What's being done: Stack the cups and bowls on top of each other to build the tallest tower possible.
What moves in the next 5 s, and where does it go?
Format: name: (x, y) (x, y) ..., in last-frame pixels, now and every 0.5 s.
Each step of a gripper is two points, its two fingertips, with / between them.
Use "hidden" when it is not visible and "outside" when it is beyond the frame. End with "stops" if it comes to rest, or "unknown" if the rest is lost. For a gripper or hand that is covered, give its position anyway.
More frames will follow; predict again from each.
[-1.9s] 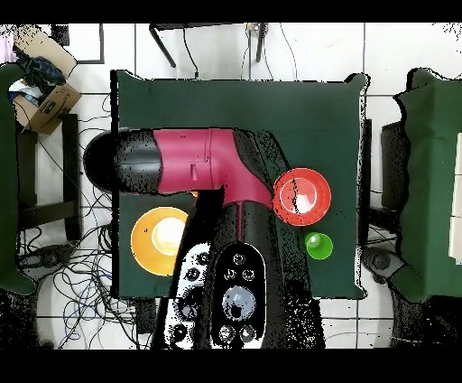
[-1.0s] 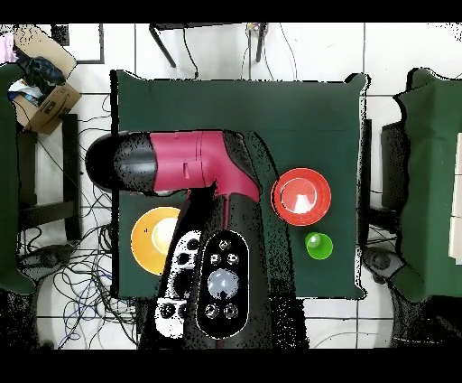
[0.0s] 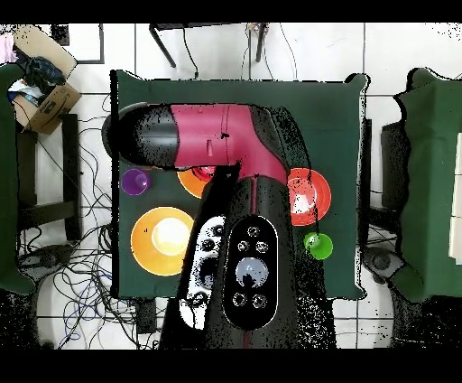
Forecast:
gripper: (205, 129)/(205, 129) (206, 120)/(206, 120) (210, 124)/(210, 124) (216, 126)/(216, 126) (215, 126)/(215, 126) (213, 126)/(213, 126) stops

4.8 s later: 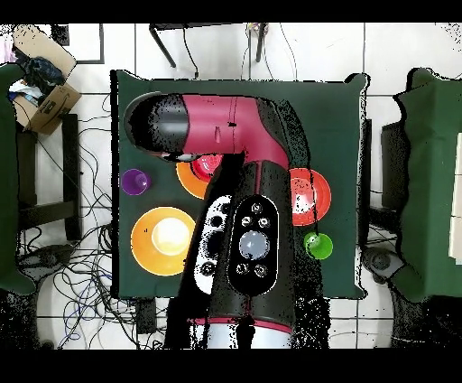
gripper: (210, 127)/(210, 127) (210, 127)/(210, 127) (212, 131)/(212, 131) (214, 136)/(214, 136) (214, 137)/(214, 137) (214, 135)/(214, 135) (214, 135)/(214, 135) (214, 135)/(214, 135) (214, 135)/(214, 135) (212, 138)/(212, 138) (208, 141)/(208, 141)

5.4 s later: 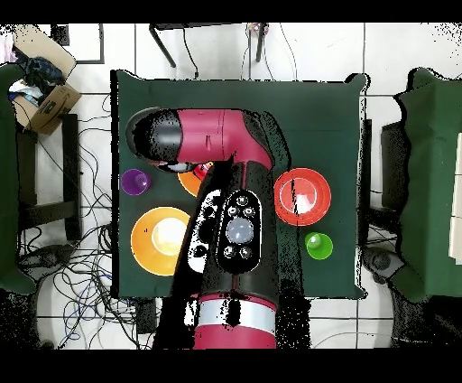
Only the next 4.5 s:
gripper: (204, 144)/(204, 144) (201, 147)/(201, 147) (199, 147)/(199, 147) (202, 144)/(202, 144) (199, 141)/(210, 143) (200, 140)/(215, 144) (200, 140)/(215, 144) (200, 137)/(215, 141) (195, 127)/(211, 131) (188, 120)/(205, 125)

